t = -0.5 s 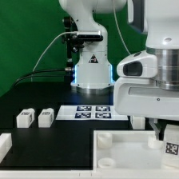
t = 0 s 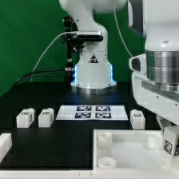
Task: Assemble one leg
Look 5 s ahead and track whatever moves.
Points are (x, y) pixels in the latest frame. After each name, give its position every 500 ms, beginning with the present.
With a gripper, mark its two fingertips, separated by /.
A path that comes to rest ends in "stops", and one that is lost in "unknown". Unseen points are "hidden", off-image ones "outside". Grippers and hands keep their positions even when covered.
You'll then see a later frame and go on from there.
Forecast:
gripper: (171, 139)/outside (174, 140)/outside (164, 139)/outside (154, 143)/outside (156, 144)/outside (161, 143)/(177, 146) (165, 140)/(170, 147) (165, 138)/(172, 149) (165, 138)/outside (157, 142)/outside (164, 143)/outside

